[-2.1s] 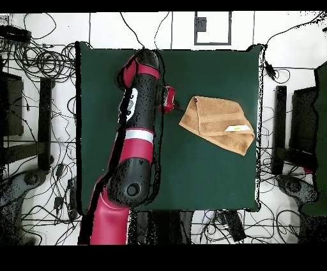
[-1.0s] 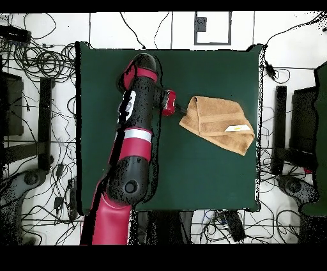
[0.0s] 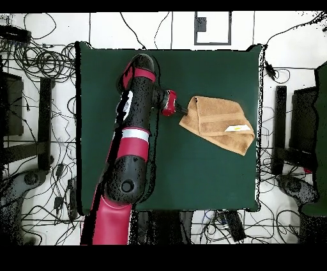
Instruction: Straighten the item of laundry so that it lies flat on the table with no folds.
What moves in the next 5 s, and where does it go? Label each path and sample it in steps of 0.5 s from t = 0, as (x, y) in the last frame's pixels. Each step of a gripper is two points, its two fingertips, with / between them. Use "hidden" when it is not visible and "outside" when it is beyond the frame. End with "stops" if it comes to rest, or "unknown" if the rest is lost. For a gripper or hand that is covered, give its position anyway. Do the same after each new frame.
gripper: (189, 112)/(189, 112) (190, 111)/(190, 111) (196, 111)/(196, 111) (199, 111)/(199, 111) (198, 112)/(198, 112) (196, 112)/(196, 112) (195, 112)/(195, 112) (196, 112)/(196, 112) (197, 112)/(197, 112) (200, 110)/(200, 110) (202, 109)/(202, 109)

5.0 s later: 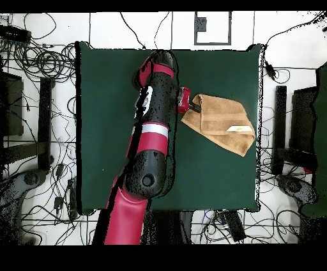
gripper: (202, 109)/(202, 109) (204, 108)/(204, 108) (208, 108)/(208, 108) (209, 108)/(209, 108) (211, 107)/(211, 107) (216, 102)/(215, 109) stops

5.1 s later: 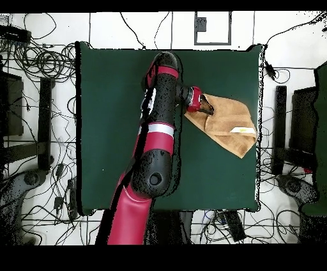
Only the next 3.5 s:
gripper: (215, 103)/(214, 111) (212, 109)/(210, 117) (212, 109)/(210, 117) (212, 110)/(211, 118) (213, 111)/(211, 119) (211, 113)/(209, 121) (208, 119)/(205, 126) (208, 119)/(206, 126)

